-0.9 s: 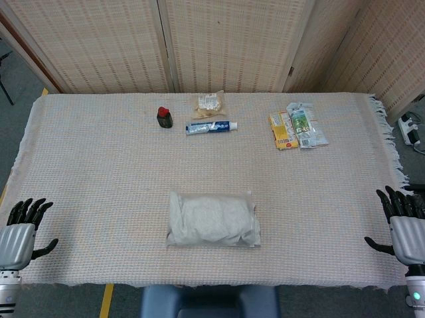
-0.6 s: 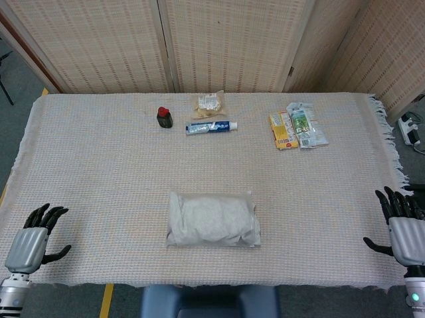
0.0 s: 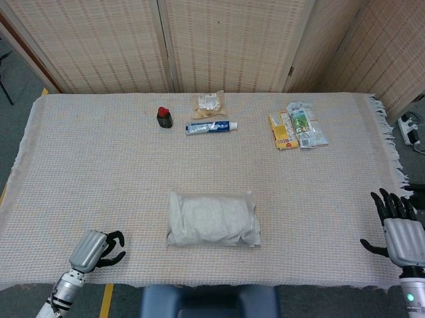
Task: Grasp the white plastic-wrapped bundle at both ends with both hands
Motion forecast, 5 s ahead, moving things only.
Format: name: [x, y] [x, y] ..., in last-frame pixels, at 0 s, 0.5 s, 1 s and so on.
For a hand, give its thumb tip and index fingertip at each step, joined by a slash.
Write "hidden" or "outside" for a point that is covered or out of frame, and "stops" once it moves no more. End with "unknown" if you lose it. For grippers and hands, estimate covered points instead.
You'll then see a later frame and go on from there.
translucent plastic bag: [212, 219] [212, 219] [212, 219] [212, 219] [212, 219] [216, 217] [216, 217] [216, 216] [216, 214] [215, 212] [209, 211]
left robot hand: [125, 252]/[123, 245] [155, 252]/[155, 238] [171, 252]/[173, 239] [175, 247]/[176, 238] [175, 243]/[175, 239] [176, 241]/[176, 238] [175, 239]/[175, 236] [174, 235]/[174, 232] [174, 231]/[174, 228] [174, 229]/[174, 226] [164, 221]/[164, 218]
right robot hand: [361, 240]/[371, 193] [360, 242]/[370, 194] [359, 243]/[369, 195] [357, 246]/[365, 198] [350, 248]/[357, 201] [318, 236]/[315, 216] [282, 221]/[278, 211] [270, 226]/[265, 215] [259, 230]/[258, 216] [256, 227]/[257, 218] [266, 224]/[267, 219]

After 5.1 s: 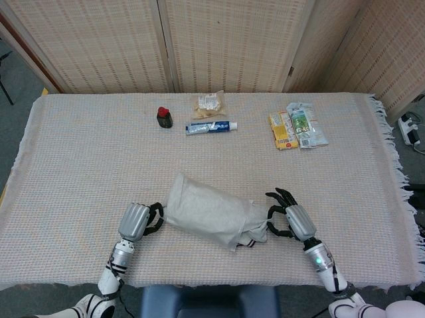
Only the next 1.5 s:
translucent plastic bag: [207, 211] [178, 204] [160, 199] [163, 195]
folded light grey garment: [218, 215] [244, 223] [282, 221] [282, 221]
left robot hand: [162, 219]/[162, 216] [132, 209]/[132, 205] [117, 213]/[118, 203] [120, 220]/[111, 187]
right robot hand: [268, 223]/[269, 219] [305, 221]/[305, 217] [343, 213]/[343, 207] [365, 221]/[369, 176]

